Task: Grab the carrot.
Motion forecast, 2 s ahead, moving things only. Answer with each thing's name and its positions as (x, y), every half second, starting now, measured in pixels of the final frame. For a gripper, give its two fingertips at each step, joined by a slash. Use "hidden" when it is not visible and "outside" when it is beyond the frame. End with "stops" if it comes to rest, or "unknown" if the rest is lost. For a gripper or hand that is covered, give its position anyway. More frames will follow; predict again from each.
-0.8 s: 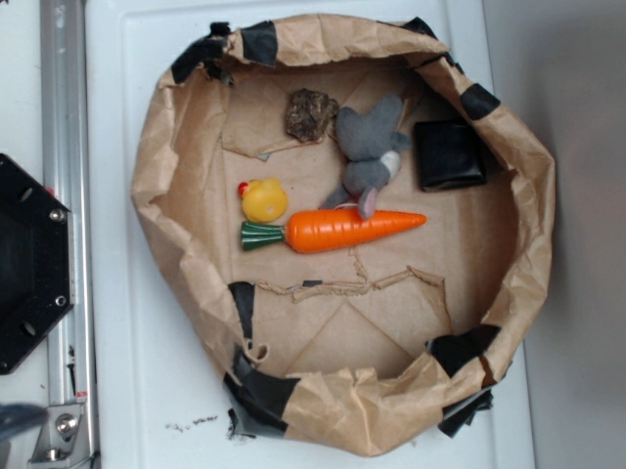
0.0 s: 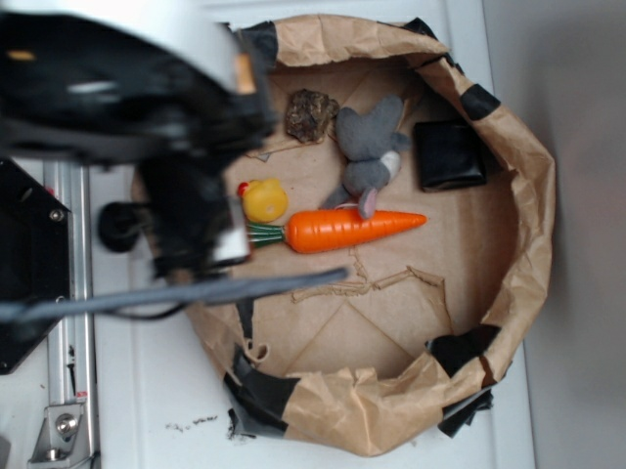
orange plastic carrot: (331, 230) (327, 230) (320, 241) (316, 252) (368, 206)
gray plush bunny: (369, 152) hidden hidden (377, 174) hidden
robot's right gripper: (192, 115)/(204, 243) (361, 165)/(358, 255) (335, 221)/(330, 303) (312, 247)/(309, 310) (360, 193)/(365, 277)

